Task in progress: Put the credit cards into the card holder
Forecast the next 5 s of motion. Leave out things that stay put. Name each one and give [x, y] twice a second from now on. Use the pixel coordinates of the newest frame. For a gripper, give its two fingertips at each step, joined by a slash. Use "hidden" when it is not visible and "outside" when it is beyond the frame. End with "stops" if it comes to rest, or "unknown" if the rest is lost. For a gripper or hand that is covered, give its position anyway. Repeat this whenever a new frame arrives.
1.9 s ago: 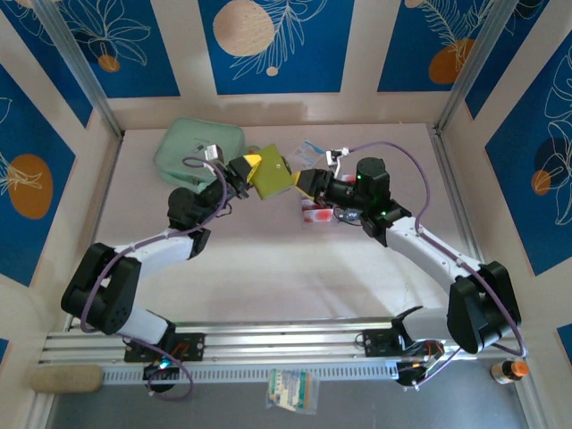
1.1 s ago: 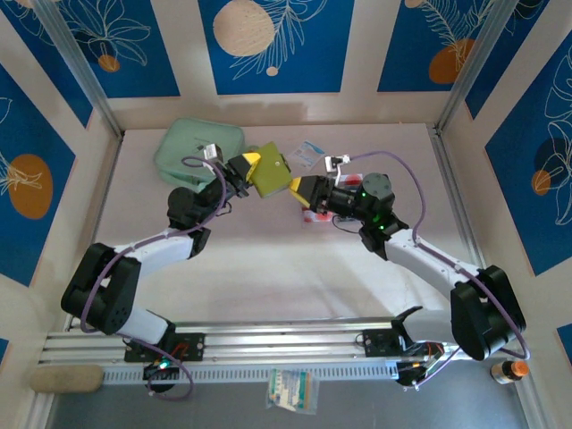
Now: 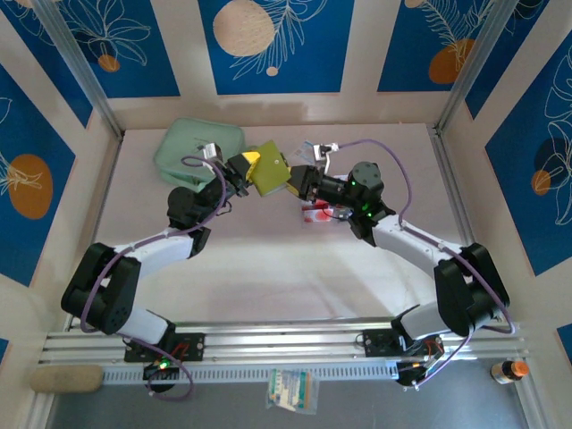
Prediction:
olive green card holder: [269, 168] [270, 190] [270, 213] [271, 235] [274, 236] [277, 236] [276, 240] [273, 244] [273, 248] stops
robot's left gripper: [258, 156]/[257, 155] [255, 178]/[246, 161] [250, 197]/[252, 178] [237, 206]/[264, 197] [244, 215]/[273, 210] [241, 222]/[271, 218] [232, 227]/[263, 226] [223, 230]/[254, 238] [230, 228]/[260, 240] [224, 237]/[252, 251] [228, 233]/[258, 244]
robot's right gripper: [280, 173]/[280, 176] [287, 194]/[287, 194] [286, 227]/[286, 227] [280, 236]/[280, 236] [282, 236]/[282, 236] [284, 236]/[284, 236] [290, 239]/[290, 239] [289, 245]/[289, 245] [288, 250]/[288, 250] [291, 252]/[291, 252] [292, 253]/[292, 253]

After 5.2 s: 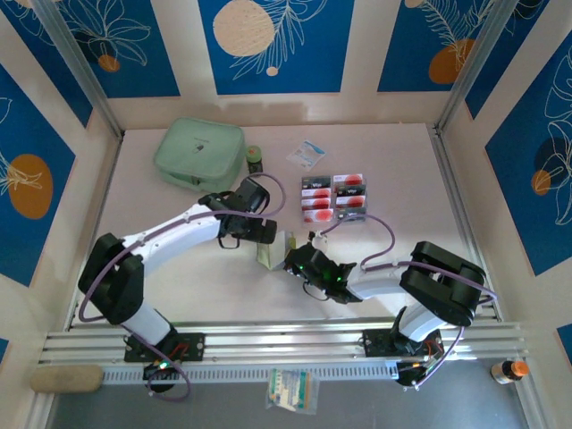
robot's left gripper: [236, 228]/[267, 234] [265, 224]/[291, 215] [283, 231]/[301, 215] [266, 239]/[287, 225] [254, 247]/[278, 238] [258, 248]/[282, 241] [257, 248]/[281, 242] [250, 247]/[275, 242] [243, 249]/[268, 243] [239, 249]/[265, 242] [233, 251]/[258, 244]

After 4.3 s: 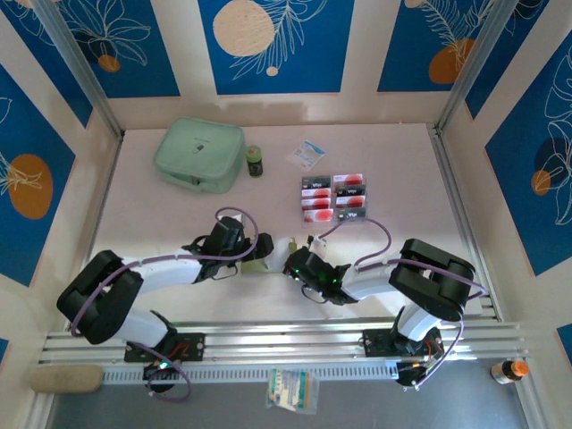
robot's left gripper: [242, 249]/[268, 243] [234, 250]/[260, 243] [231, 252]/[256, 247] [231, 251]/[257, 248] [230, 250]/[257, 247] [230, 247]/[257, 245] [230, 246]/[257, 244] [228, 243]/[256, 239] [223, 249]/[250, 245] stops
robot's right gripper: [292, 259]/[292, 259] [291, 259]/[291, 259] [291, 259]/[291, 259] [290, 259]/[290, 259] [289, 243]/[297, 246] [281, 240]/[281, 240] [267, 251]/[267, 251] [269, 253]/[269, 253] [279, 252]/[279, 252] [273, 241]/[273, 241] [265, 252]/[265, 252]

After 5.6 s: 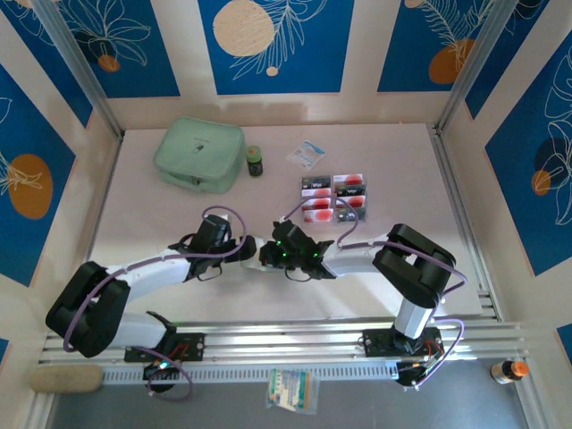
robot's left gripper: [223, 250]/[250, 245] [220, 252]/[246, 246] [219, 251]/[245, 245] [219, 251]/[245, 245] [219, 251]/[245, 244] [233, 234]/[254, 222] [250, 237]/[264, 220] [252, 241]/[262, 224] [246, 244]/[258, 227] [234, 250]/[258, 240] [223, 254]/[252, 253]
robot's right gripper: [263, 253]/[263, 253] [280, 252]/[280, 252] [274, 240]/[274, 240] [268, 253]/[268, 253] [260, 253]/[260, 253] [259, 253]/[259, 253] [258, 253]/[258, 253] [265, 254]/[265, 254] [271, 254]/[271, 254] stops

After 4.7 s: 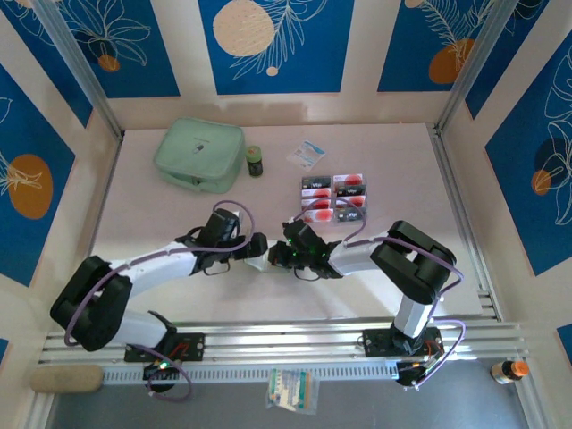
red and white credit card: [318, 215] hidden hidden [318, 215] hidden hidden hidden [307, 205] [307, 206] [306, 204] hidden
robot's left gripper: [235, 249]/[262, 245] [218, 254]/[248, 255] [216, 252]/[246, 255] [218, 247]/[248, 251] stops
robot's right gripper: [272, 254]/[272, 254] [279, 255]/[279, 255] [295, 209]/[303, 210] [304, 211]/[320, 206] [305, 215]/[318, 209] [300, 228]/[312, 223] [289, 217]/[300, 212] [282, 207]/[294, 200] [299, 206]/[310, 197] [300, 204]/[310, 195] [303, 205]/[306, 202]

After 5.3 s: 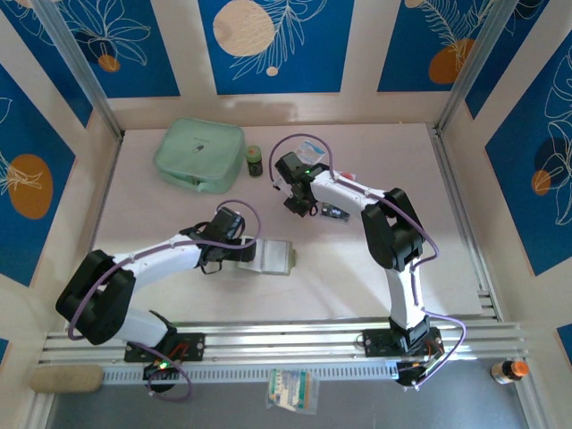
robot's left gripper: [218, 245]/[248, 249] [218, 245]/[248, 249] [218, 246]/[248, 249] [218, 246]/[248, 250] [218, 243]/[249, 246] [218, 244]/[248, 248] [213, 251]/[244, 255] [213, 247]/[244, 250] [216, 248]/[247, 249] [211, 256]/[242, 257] [209, 257]/[240, 258]
robot's right gripper: [303, 205]/[305, 202] [302, 205]/[305, 201] [302, 205]/[305, 202] [301, 198]/[301, 198] [292, 188]/[292, 188] [289, 237]/[289, 237] [273, 242]/[273, 242] [268, 251]/[268, 251] [267, 250]/[267, 250] [276, 245]/[276, 245] [273, 239]/[273, 239]

